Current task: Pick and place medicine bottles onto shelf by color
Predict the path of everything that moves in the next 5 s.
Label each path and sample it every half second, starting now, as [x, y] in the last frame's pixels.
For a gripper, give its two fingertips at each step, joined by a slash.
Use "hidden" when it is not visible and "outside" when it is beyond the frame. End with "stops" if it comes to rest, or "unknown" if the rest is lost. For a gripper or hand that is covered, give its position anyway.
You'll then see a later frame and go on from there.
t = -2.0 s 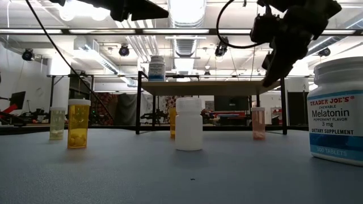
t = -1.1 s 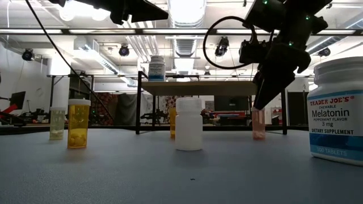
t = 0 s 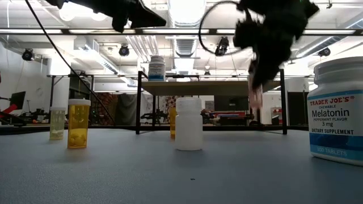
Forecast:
pink pill bottle: [256, 92] [225, 37] [202, 51] [195, 63] [196, 66] [197, 68] [197, 70] stops
robot's left gripper: [164, 23]/[164, 23] [160, 22]/[160, 22] [157, 23]/[157, 23] [157, 23]/[157, 23] [157, 23]/[157, 23] [157, 23]/[157, 23] [157, 23]/[157, 23] [157, 23]/[157, 23] [157, 23]/[157, 23] [157, 22]/[157, 22] [158, 18]/[158, 18]
robot's right gripper: [255, 83]/[253, 87] [222, 28]/[223, 34] [200, 47]/[202, 50] [192, 61]/[194, 63] [195, 64]/[197, 65] [196, 67]/[198, 68] [196, 67]/[198, 68] [196, 67]/[199, 69] [197, 59]/[200, 62] [212, 26]/[213, 33] [243, 23]/[238, 31]

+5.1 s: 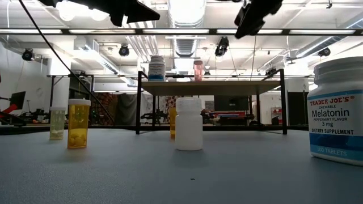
wide orange pill bottle: [179, 124] [179, 124] [179, 124] [180, 124] [179, 122] [190, 106] [222, 72] [245, 54] [256, 62] [254, 66] [252, 69]
robot's right gripper: [242, 27]/[237, 35] [205, 64]/[200, 65] [184, 99]/[181, 96] [182, 119]/[179, 116] [181, 120]/[180, 119] [192, 109]/[192, 109] [230, 63]/[230, 63] [251, 50]/[251, 50] [255, 60]/[255, 60] [253, 65]/[253, 65] [252, 68]/[252, 68]

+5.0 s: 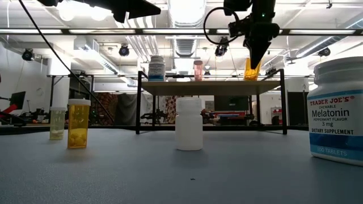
robot's left gripper: [159, 12]/[159, 12] [159, 12]/[159, 12] [159, 12]/[159, 12] [159, 12]/[159, 12] [159, 12]/[159, 12] [159, 12]/[159, 12] [159, 12]/[159, 12] [159, 12]/[159, 12] [159, 12]/[159, 12] [165, 27]/[165, 27] [168, 32]/[168, 32]
robot's right gripper: [252, 68]/[252, 68] [251, 68]/[250, 68] [251, 66]/[250, 66] [249, 55]/[248, 55] [253, 47]/[253, 48] [253, 62]/[253, 62] [249, 61]/[249, 61] [246, 47]/[246, 47] [241, 24]/[241, 24] [225, 49]/[225, 49] [219, 66]/[212, 72]

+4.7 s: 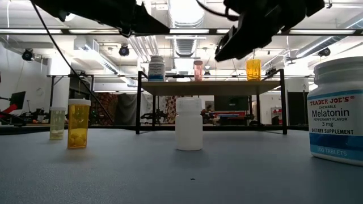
plain white pill bottle: [189, 124] [189, 124] [188, 123] [187, 123] [187, 122] [212, 53] [212, 18] [212, 28] [223, 55] [225, 70] [226, 71]
robot's left gripper: [168, 32]/[168, 32] [168, 31]/[168, 31] [168, 30]/[168, 30] [168, 30]/[168, 30] [168, 30]/[168, 30] [170, 18]/[170, 18] [171, 8]/[171, 8] stops
robot's right gripper: [220, 55]/[218, 57] [213, 67]/[202, 75] [201, 94]/[188, 101] [196, 117]/[186, 120] [192, 111]/[186, 113] [214, 43]/[209, 50] [216, 4]/[215, 12] [208, 16]/[209, 22] [221, 54]/[223, 56] [223, 67]/[224, 68] [222, 68]/[224, 70]

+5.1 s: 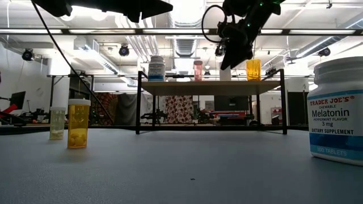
robot's right gripper: [222, 68]/[224, 70] [220, 64]/[223, 66] [222, 47]/[225, 51] [238, 30]/[240, 36] [283, 21]/[279, 31] [327, 42]/[311, 54] [354, 89]/[335, 94] [355, 98]/[331, 103] [356, 107]/[337, 110] [354, 107]/[340, 109] [345, 90]/[332, 95]

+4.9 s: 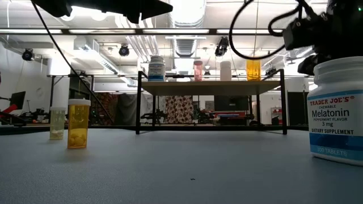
pale green pill bottle: hidden hidden hidden hidden hidden hidden hidden [264, 17] [226, 29] [197, 41] [201, 53]
robot's right gripper: [349, 97]/[336, 101] [328, 43]/[316, 54] [306, 9]/[296, 22] [362, 89]/[335, 94] [356, 108]/[335, 109] [352, 108]/[337, 109] [336, 66]/[325, 71] outside [204, 4]/[205, 9] [197, 41]/[199, 42] [204, 67]/[205, 68]

